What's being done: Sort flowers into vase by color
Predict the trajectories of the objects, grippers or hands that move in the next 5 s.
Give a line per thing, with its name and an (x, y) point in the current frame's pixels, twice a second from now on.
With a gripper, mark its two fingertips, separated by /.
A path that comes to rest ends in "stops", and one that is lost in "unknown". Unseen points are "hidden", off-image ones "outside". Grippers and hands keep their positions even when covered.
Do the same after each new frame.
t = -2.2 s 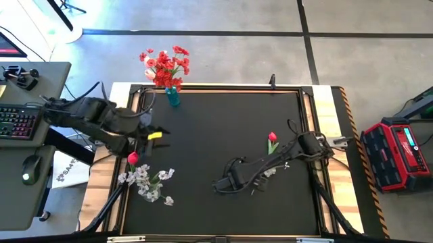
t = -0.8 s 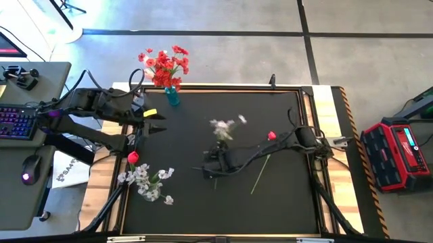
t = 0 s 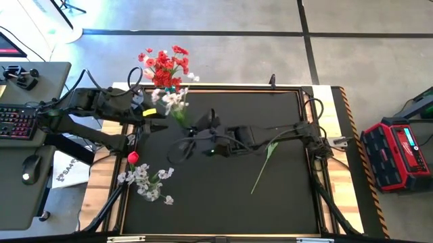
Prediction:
white blossom sprig: (177, 111) (166, 120) (166, 119) (167, 115) (167, 111) (162, 113) (151, 120) (139, 126) (128, 131) (117, 137) (108, 142)
left gripper: (167, 116)/(168, 127) (164, 117)/(165, 129) (162, 116)/(163, 128) (166, 118)/(166, 129) (170, 121)/(170, 130) (168, 126)/(168, 129) (158, 128)/(158, 131) (145, 136)/(145, 139) (133, 144)/(132, 146) (121, 151)/(119, 153) (111, 155)/(110, 156)
right gripper: (187, 130)/(187, 132) (174, 136)/(174, 138) (173, 132)/(173, 134) (174, 129)/(174, 131) (174, 127)/(174, 131) (176, 125)/(175, 136) (179, 128)/(177, 140) (186, 128)/(184, 141) (192, 128)/(191, 141) (198, 130)/(197, 142) (200, 136)/(199, 149)

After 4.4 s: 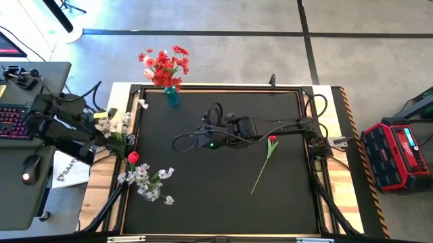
white blossom sprig: (118, 136) (109, 141) (105, 146) (119, 149) (126, 153) (129, 157) (130, 163) (132, 168) (133, 173) (133, 177) (133, 178)
left gripper: (122, 150)/(121, 152) (113, 154)/(112, 156) (109, 157)/(108, 158) (124, 156)/(122, 158) (129, 159)/(128, 161) (130, 163)/(129, 165) (130, 167)/(129, 168) (132, 170)/(130, 171) (135, 173)/(131, 175) (137, 171)/(122, 178) (132, 168)/(116, 175)
right gripper: (198, 128)/(196, 141) (200, 135)/(199, 147) (202, 140)/(201, 153) (202, 140)/(201, 153) (203, 140)/(202, 153) (204, 141)/(203, 154) (205, 145)/(205, 159) (206, 155)/(206, 169) (206, 158)/(207, 172) (210, 162)/(211, 175) (216, 160)/(218, 174)

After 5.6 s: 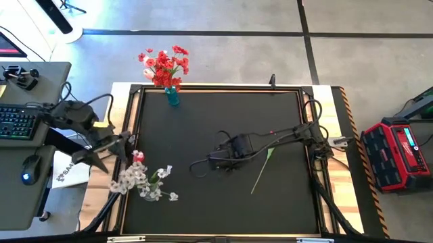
left gripper: (127, 163)/(108, 173) (133, 156)/(117, 162) (145, 148)/(134, 160) (158, 133)/(152, 146) (174, 129)/(171, 142) (189, 128)/(189, 140) (197, 127)/(198, 139) (192, 128)/(192, 140) (187, 127)/(188, 139) stops
right gripper: (223, 159)/(225, 172) (225, 161)/(228, 174) (228, 170)/(231, 184) (249, 172)/(252, 186) (258, 166)/(260, 180) (264, 159)/(265, 172) (268, 154)/(267, 164) (267, 151)/(266, 156) (267, 150)/(266, 153) (269, 150)/(268, 153) (263, 149)/(263, 152)

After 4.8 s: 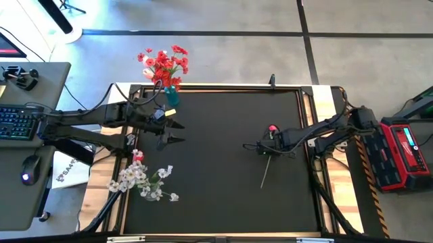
white blossom sprig: (133, 179) (131, 178) (131, 178) (131, 178) (131, 178) (131, 178) (131, 178) (130, 180) (129, 181) (129, 182) (128, 190)
red tulip: (269, 153) (246, 146) (219, 132) (208, 131) (208, 133) (199, 137) (152, 147) (137, 157) (138, 163) stops
red tulip: (141, 174) (141, 173) (141, 173) (141, 173) (141, 173) (141, 173) (141, 173) (137, 175) (136, 175) (135, 176) (134, 180)
left gripper: (185, 128)/(186, 140) (186, 128)/(186, 139) (190, 123)/(189, 135) (196, 118)/(194, 129) (201, 124)/(201, 130) (196, 130)/(196, 132) (149, 142)/(148, 144) (133, 151)/(132, 153) (134, 156)/(133, 158) (136, 159)/(135, 161) (137, 161)/(136, 163)
right gripper: (270, 150)/(270, 153) (246, 143)/(246, 145) (219, 132)/(220, 134) (208, 131)/(208, 133) (208, 133)/(208, 135) (210, 134)/(210, 138) (219, 127)/(219, 139) (221, 126)/(221, 139) (222, 128)/(222, 142) (223, 134)/(222, 147) (222, 142)/(223, 151)

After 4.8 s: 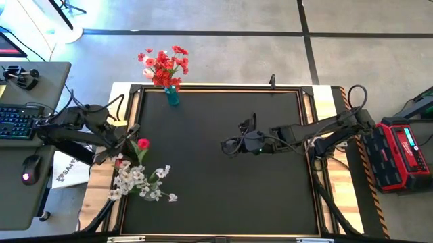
white blossom sprig: (129, 183) (127, 200) (126, 200) (125, 201) (122, 205) (120, 207) stops
red tulip: (143, 164) (137, 161) (137, 161) (137, 163) (134, 169) (132, 172) (134, 173) (134, 177) stops
red tulip: (134, 178) (134, 184) (134, 184) (134, 187) stops
clear glass vase with white blossoms: (150, 188) (152, 197) stops
left gripper: (137, 159)/(136, 161) (137, 163)/(135, 165) (137, 163)/(135, 165) (135, 162)/(134, 164) (133, 159)/(126, 165) (132, 158)/(121, 167) (137, 160)/(125, 168) (139, 154)/(129, 163) (146, 140)/(138, 150) (160, 117)/(157, 126) (164, 105)/(163, 108)
right gripper: (223, 139)/(223, 149) (221, 146)/(223, 153) (221, 146)/(223, 152) (221, 146)/(223, 152) (221, 146)/(223, 152) (221, 145)/(222, 149) (220, 142)/(221, 144) (219, 141)/(220, 143) (215, 136)/(215, 138) (215, 124)/(215, 125) (241, 111)/(241, 113)

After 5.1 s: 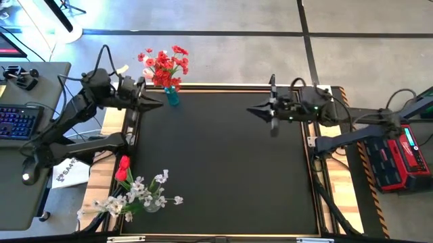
left gripper: (164, 103)/(164, 105) (163, 103)/(163, 104) (165, 111)/(165, 113) (162, 118)/(162, 119) (161, 121)/(161, 122) (164, 123)/(164, 124) (168, 126)/(168, 127) (169, 131)/(169, 132) (168, 134)/(168, 135) stops
right gripper: (246, 109)/(246, 110) (248, 101)/(248, 102) (248, 111)/(248, 112) (254, 116)/(254, 118) (265, 118)/(265, 120) (269, 123)/(269, 125) (266, 128)/(266, 130) (270, 129)/(270, 130) (270, 130)/(270, 132) (272, 130)/(272, 132) (274, 130)/(274, 131)

